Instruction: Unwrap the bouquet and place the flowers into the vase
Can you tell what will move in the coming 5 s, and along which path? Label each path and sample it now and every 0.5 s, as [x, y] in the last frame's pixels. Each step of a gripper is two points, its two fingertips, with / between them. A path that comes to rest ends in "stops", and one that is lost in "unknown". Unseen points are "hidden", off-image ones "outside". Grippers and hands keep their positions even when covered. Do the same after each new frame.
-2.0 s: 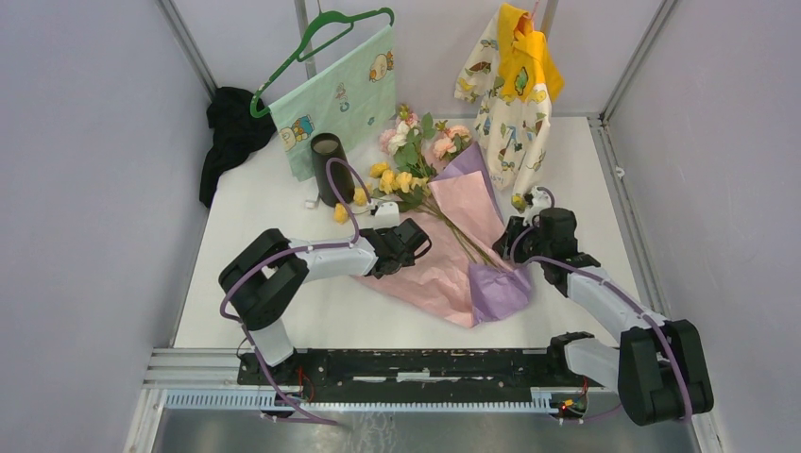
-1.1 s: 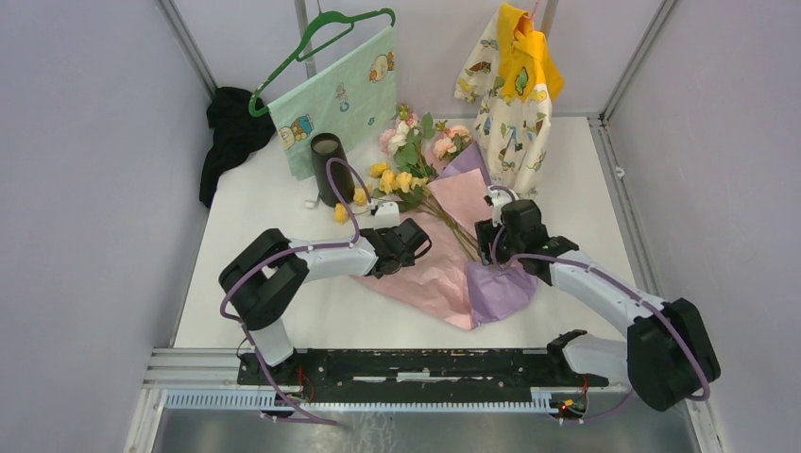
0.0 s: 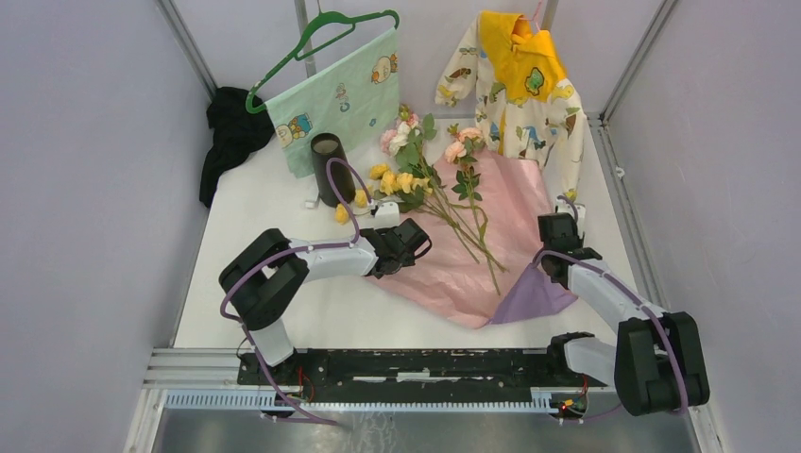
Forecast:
pink and purple wrapping paper: [478, 247] [476, 250] [467, 255] [463, 256] stops
robot's left gripper: [373, 258]/[400, 254] [371, 257]/[398, 254] [361, 258]/[389, 255] [385, 241]/[414, 238] [449, 276]/[474, 284] [476, 312]/[493, 326] [470, 349]/[481, 372] [398, 235]/[431, 245] [324, 186]/[356, 175] [327, 191]/[356, 180] [337, 198]/[365, 190]
robot's right gripper: [560, 262]/[571, 264] [556, 221]/[570, 223] [487, 251]/[492, 250] [481, 309]/[482, 309] [481, 271]/[484, 270] [495, 215]/[499, 215] [478, 199]/[493, 196] [475, 139]/[492, 137] [418, 171]/[422, 169] [434, 156]/[439, 154] [425, 180]/[435, 176]

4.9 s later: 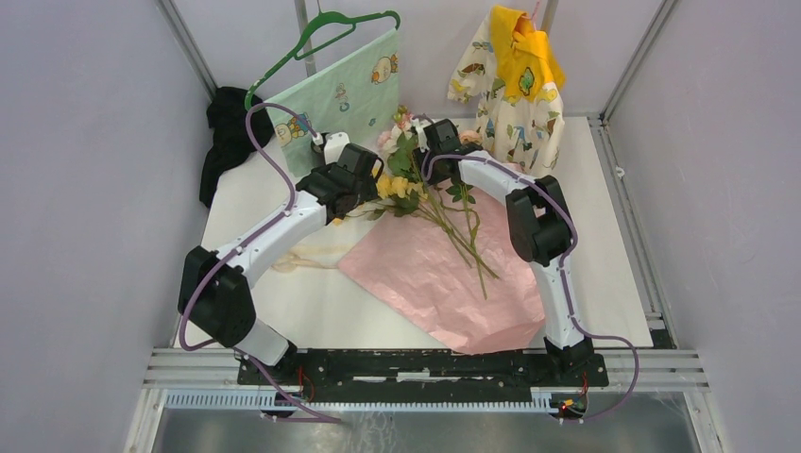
yellow flower stem: [400, 204] [400, 204] [400, 204] [400, 204] [401, 198] [401, 181] [412, 171] [425, 195] [433, 210] stops
robot's left gripper: [337, 198]/[365, 190] [338, 199]/[366, 190] [320, 203]/[346, 189] [292, 202]/[318, 182] [292, 204]/[318, 184] [310, 201]/[336, 184] [353, 195]/[378, 183] [382, 206]/[404, 195] [407, 228]/[424, 213] [415, 225]/[431, 209] [412, 231]/[424, 217]
robot's right gripper: [425, 180]/[435, 176] [426, 180]/[436, 176] [402, 181]/[411, 174] [394, 209]/[403, 198] [402, 206]/[405, 203] [398, 174]/[398, 174] [400, 146]/[400, 146] [427, 168]/[427, 168] [438, 214]/[438, 214] [433, 218]/[433, 218] [434, 221]/[434, 221]

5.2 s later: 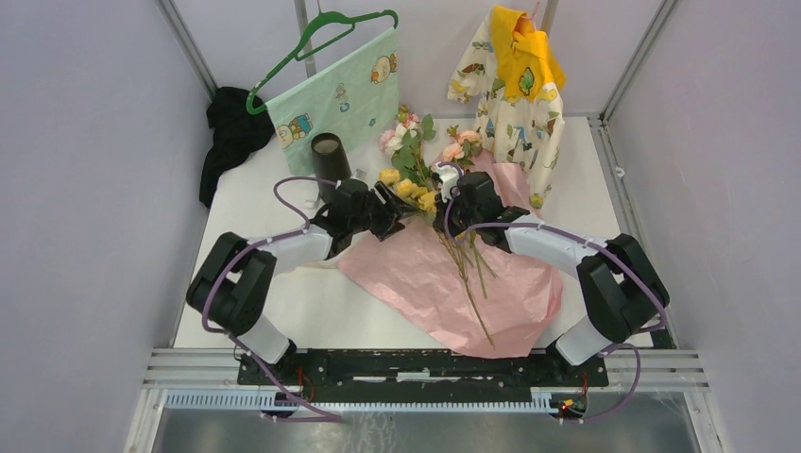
yellow flower stem: [427, 219] [424, 223] [419, 224] [413, 224] [402, 217] [364, 162] [307, 82] [275, 48] [296, 52] [294, 57] [313, 71]
robot's left gripper: [405, 225]/[418, 211] [410, 231]/[423, 217] [428, 210]/[431, 206] [424, 217]/[424, 217] [403, 200]/[403, 200] [354, 138]/[354, 138] [292, 60]/[292, 60] [255, 14]/[255, 14] [279, 8]/[279, 8] [267, 1]/[267, 1] [299, 49]/[303, 47]
robot's right gripper: [434, 223]/[434, 223] [426, 225]/[426, 225] [412, 236]/[412, 236] [410, 235]/[417, 229] [410, 235]/[425, 221] [424, 218]/[450, 191] [420, 225]/[443, 202] [415, 228]/[437, 205] stops

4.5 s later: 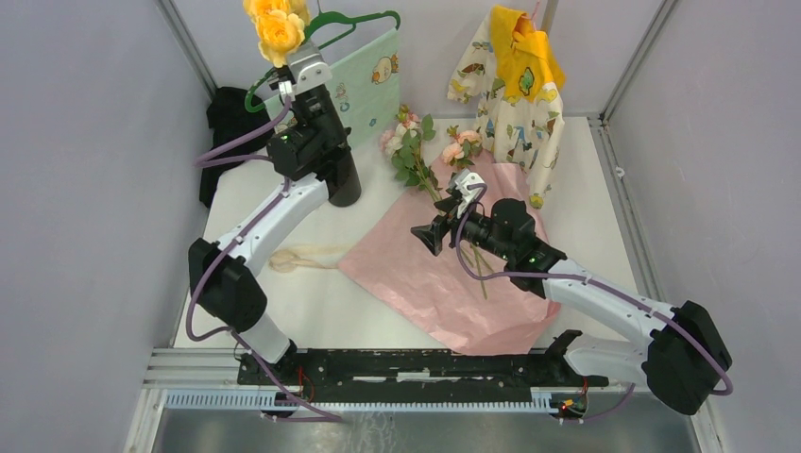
yellow flower stem: [294, 58] [314, 72] [339, 80] [346, 98] [338, 128] [340, 142] [342, 155] [346, 163] stops
white flower stem: [419, 166] [419, 166] [419, 166] [419, 166] [419, 166] [416, 158] [414, 149] [407, 122] [395, 59] [391, 11] [385, 23]
robot's left gripper: [268, 4]/[268, 4] [299, 53]/[306, 50] [293, 70]/[330, 57] [268, 89]/[305, 71] [263, 103]/[300, 85] [253, 109]/[290, 89] [248, 116]/[283, 94] [247, 118]/[283, 96] [241, 121]/[276, 98] [227, 134]/[261, 109] [232, 137]/[267, 113]
robot's right gripper: [412, 228]/[434, 204] [414, 225]/[437, 201] [423, 211]/[451, 191] [417, 184]/[436, 173] [413, 184]/[428, 176] [420, 177]/[428, 172] [421, 172]/[421, 172] [413, 136]/[413, 136] [403, 73]/[403, 73] outside [377, 30]/[377, 30]

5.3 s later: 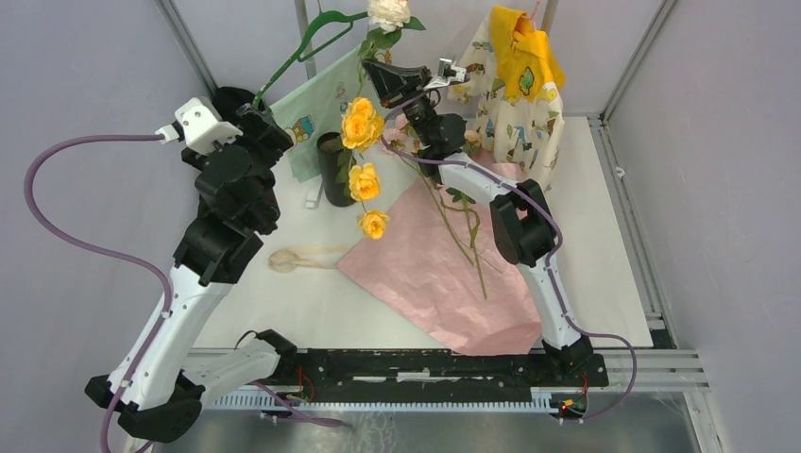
yellow flower stem: [359, 154] [351, 159] [321, 160] [319, 157] [309, 151] [307, 147] [312, 151] stops
white flower stem: [379, 45] [366, 55] [370, 65] [383, 68] [381, 71] stops
pink flower stem: [421, 169] [421, 169] [421, 169] [421, 169] [421, 169] [421, 169] [421, 169] [421, 169] [422, 171] [423, 174] [421, 150]
robot's left gripper: [232, 138]/[266, 114] [232, 138]/[266, 113] [233, 138]/[268, 112] [235, 138]/[269, 112] [242, 136]/[277, 111] [235, 137]/[270, 110] [237, 129]/[272, 104] [264, 120]/[301, 101] stops
robot's right gripper: [365, 60]/[365, 60] [345, 83]/[350, 77] [345, 102]/[362, 87] [391, 94]/[409, 79] [388, 81]/[403, 66] [394, 140]/[413, 130] [405, 144]/[420, 139] [414, 170]/[428, 165] [412, 174]/[421, 170] [416, 175]/[416, 175] [413, 151]/[415, 151]

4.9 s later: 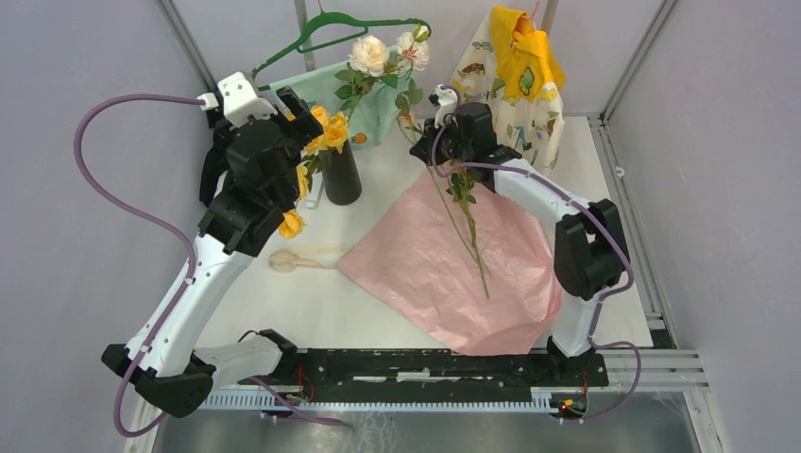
pink flower stem: [419, 146] [435, 173] [434, 142] [429, 95] [424, 49] [398, 36] [389, 33] [388, 33] [389, 34] [392, 33] [384, 41]
robot's left gripper: [265, 121]/[302, 101] [263, 121]/[300, 102] [268, 123]/[305, 104] [275, 124]/[312, 107] [274, 126]/[311, 109] [247, 121]/[284, 98] stops
robot's right gripper: [412, 150]/[414, 150] [426, 181]/[427, 181] [454, 186]/[455, 185] [458, 158]/[459, 157] [416, 62]/[417, 60] [378, 42]/[379, 40] [366, 41]/[367, 40] [366, 38]/[367, 37] [366, 40]/[367, 38] [369, 40]/[370, 39] [358, 48]/[359, 47]

